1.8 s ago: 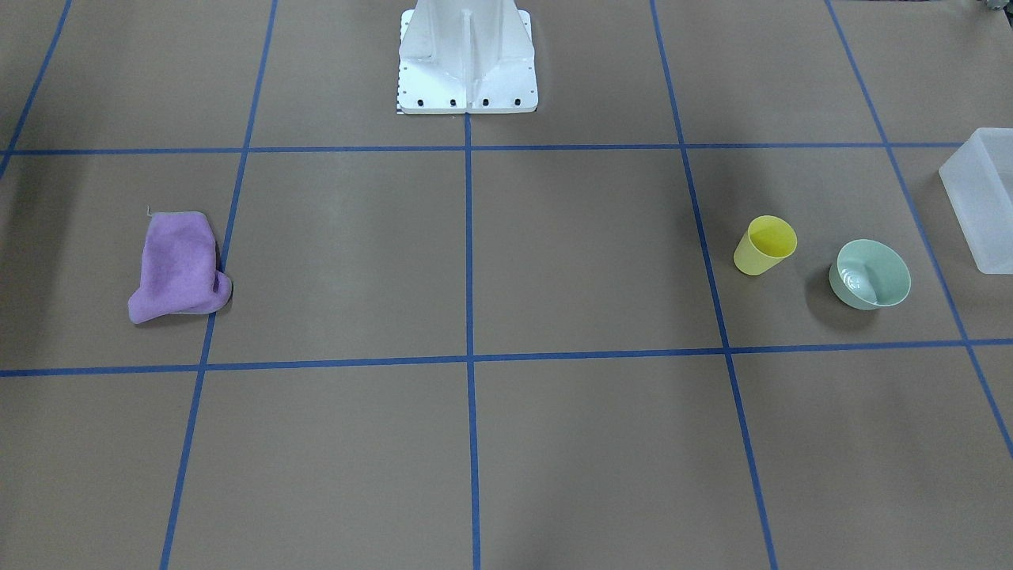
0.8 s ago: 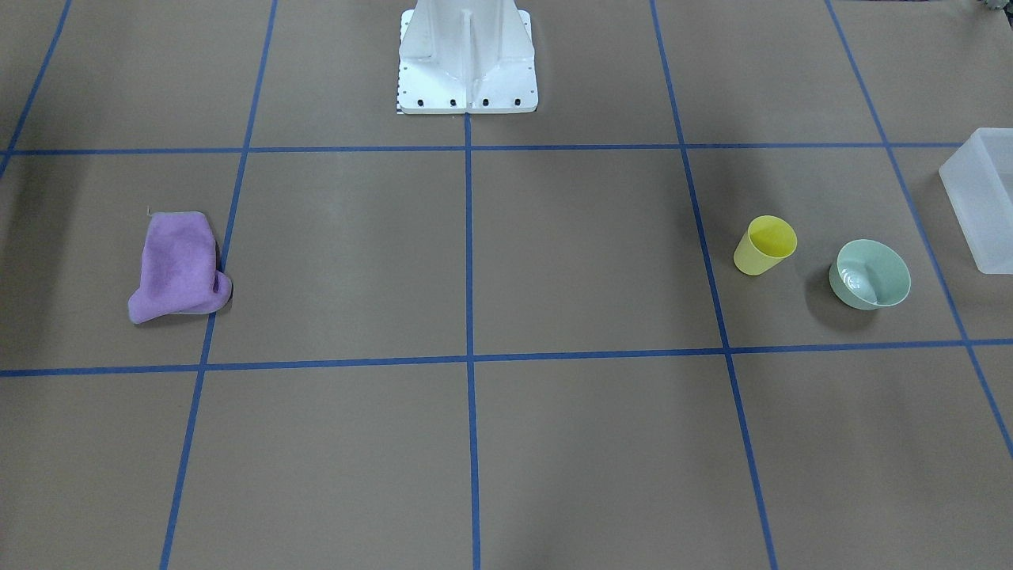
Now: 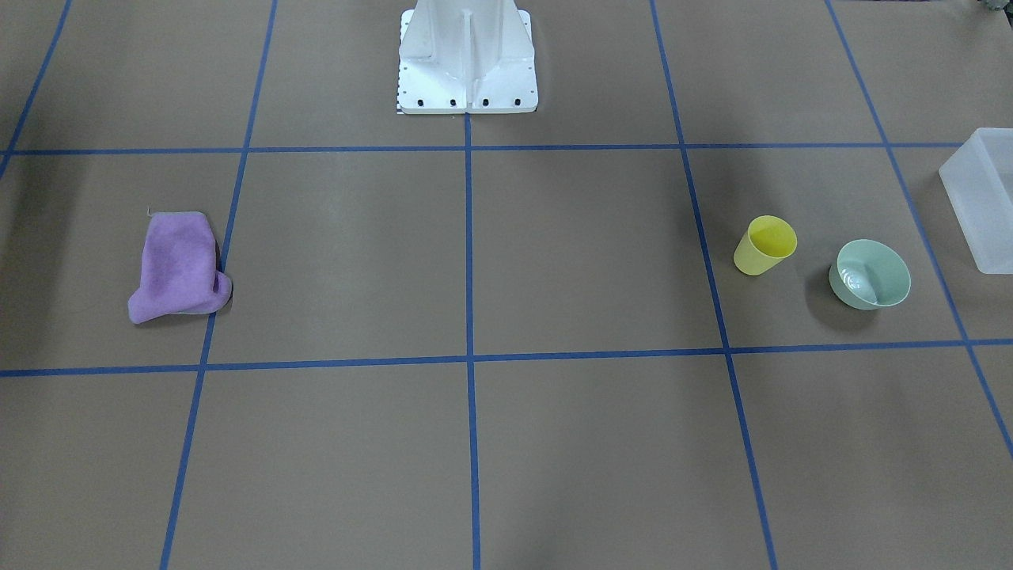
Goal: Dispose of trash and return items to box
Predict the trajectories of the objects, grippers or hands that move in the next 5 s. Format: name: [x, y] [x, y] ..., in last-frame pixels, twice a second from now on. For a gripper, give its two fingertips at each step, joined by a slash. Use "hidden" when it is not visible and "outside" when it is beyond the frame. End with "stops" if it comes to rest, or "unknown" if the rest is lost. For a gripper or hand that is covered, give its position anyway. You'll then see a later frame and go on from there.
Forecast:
pale green bowl: [871, 275] [871, 275] [871, 275] [871, 275] [871, 275] [881, 271] [897, 263] [913, 256] hidden hidden hidden
robot's left gripper: outside outside outside outside/[972, 282] [934, 274]/[890, 278] [907, 271]/[872, 273] [885, 268]/[884, 268] [923, 255]/[922, 255] [1003, 248]/[1002, 248] outside outside
robot's right gripper: outside outside outside outside outside outside outside outside [104, 229]/[39, 242] [171, 244]/[110, 261] [181, 250]/[126, 264]

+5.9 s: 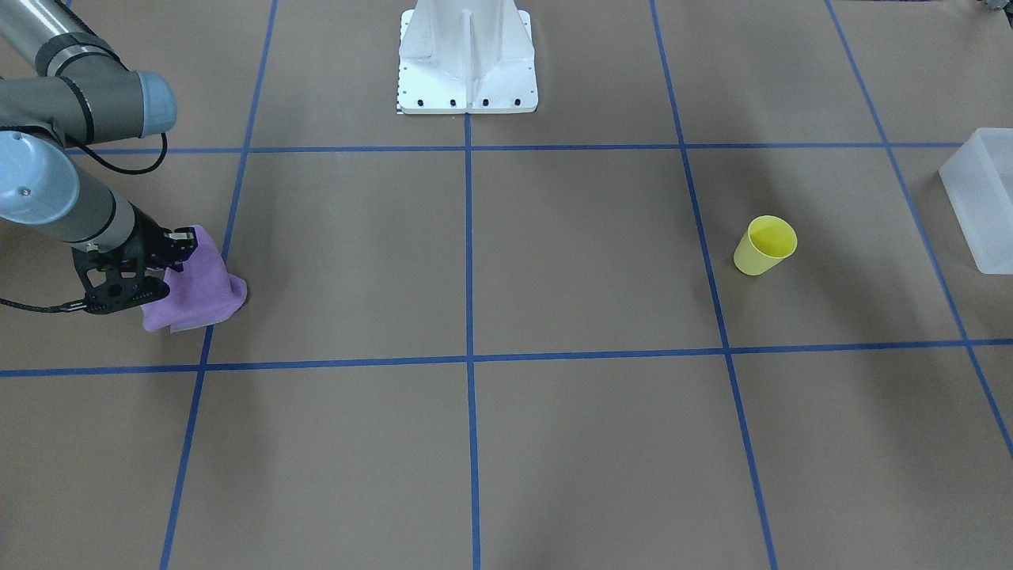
purple cloth: [192, 283] [123, 268] [54, 252] [3, 241] hidden hidden hidden hidden hidden hidden hidden
yellow cup: [765, 245] [765, 245] [765, 245] [765, 245] [765, 245] [765, 245] [765, 245] [765, 245] [765, 245] [774, 242] [791, 236]
robot's left gripper: outside outside outside outside outside [956, 224]/[914, 233] [884, 235]/[840, 244] [867, 234]/[823, 242] [825, 233]/[779, 239] [812, 236]/[771, 241] [792, 242]/[774, 244]
robot's right gripper: [181, 264]/[179, 264] [154, 248]/[152, 249] [46, 210]/[43, 211] outside outside outside outside outside outside outside outside

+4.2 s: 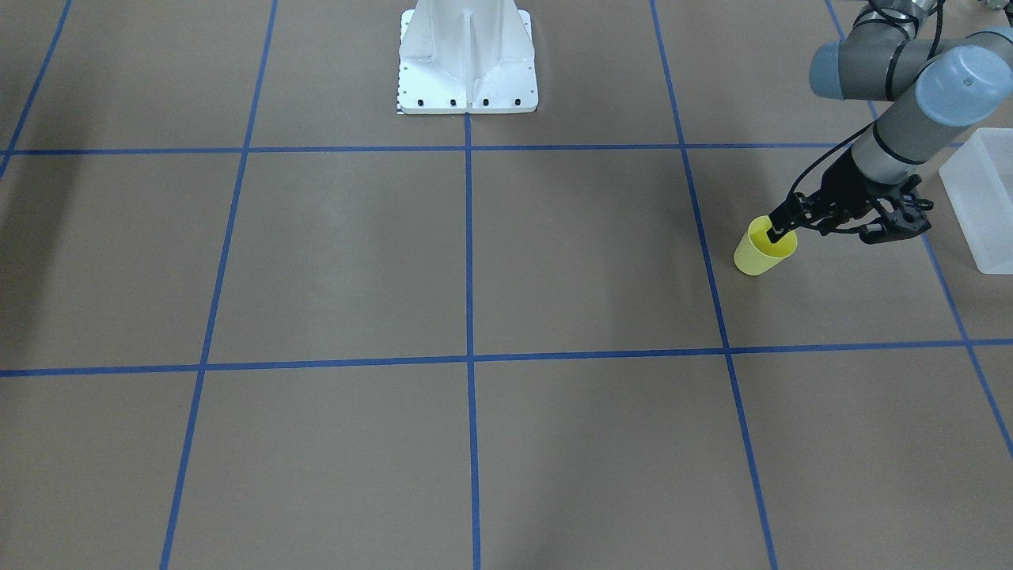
yellow cup: [765, 245] [782, 239] [800, 233] [818, 226] hidden hidden hidden hidden hidden [1010, 187] [1010, 187]
robot's left gripper: [815, 233]/[769, 239] [803, 241]/[772, 245] [780, 233]/[779, 233] [836, 225]/[834, 225] [993, 218]/[992, 218] outside outside outside outside outside outside

